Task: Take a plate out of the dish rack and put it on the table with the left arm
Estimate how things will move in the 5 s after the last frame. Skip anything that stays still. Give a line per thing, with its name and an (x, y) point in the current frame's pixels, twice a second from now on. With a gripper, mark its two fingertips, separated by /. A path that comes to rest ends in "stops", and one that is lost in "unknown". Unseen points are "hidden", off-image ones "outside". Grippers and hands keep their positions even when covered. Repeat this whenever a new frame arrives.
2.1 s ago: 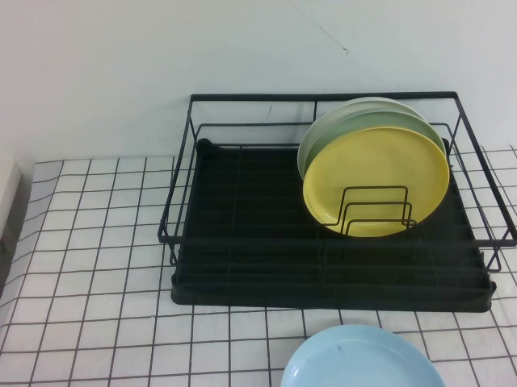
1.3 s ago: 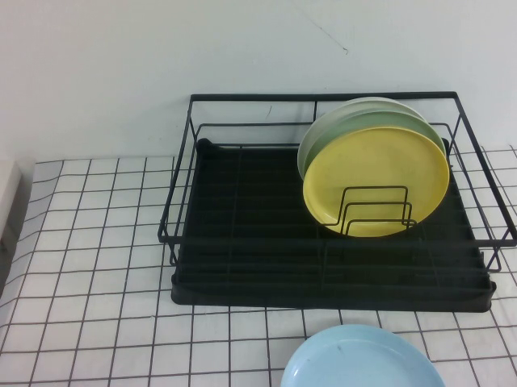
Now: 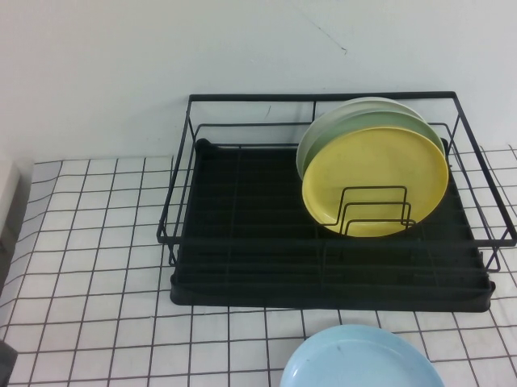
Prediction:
yellow plate: (376, 181) (376, 181) (376, 181) (376, 181) (376, 181) (376, 182) (376, 183) (394, 132) (399, 184) (387, 326) (369, 375)
robot's left gripper: outside (106, 248)/(106, 248) (247, 141)/(247, 141) (322, 124)/(333, 148) (338, 130)/(347, 154) (337, 137)/(347, 160) (337, 151)/(343, 166) (345, 103)/(348, 110) (331, 88)/(334, 92) (346, 277)/(349, 282) (326, 320)/(330, 324)

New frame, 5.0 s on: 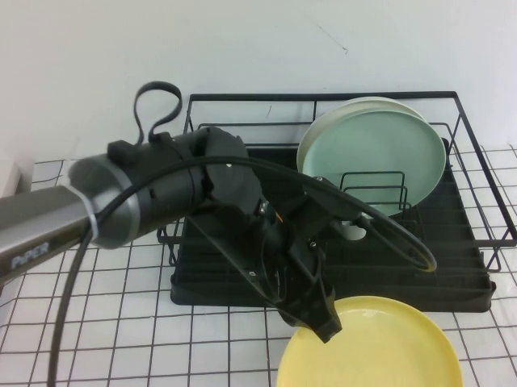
yellow plate: (369, 374) (363, 384) stops
robot's left gripper: (326, 319)/(329, 324) (318, 315)/(339, 341) (314, 282)/(329, 302) (303, 229)/(303, 230) (173, 318)/(173, 318) (143, 363)/(143, 363) (34, 342)/(34, 342) outside outside stops

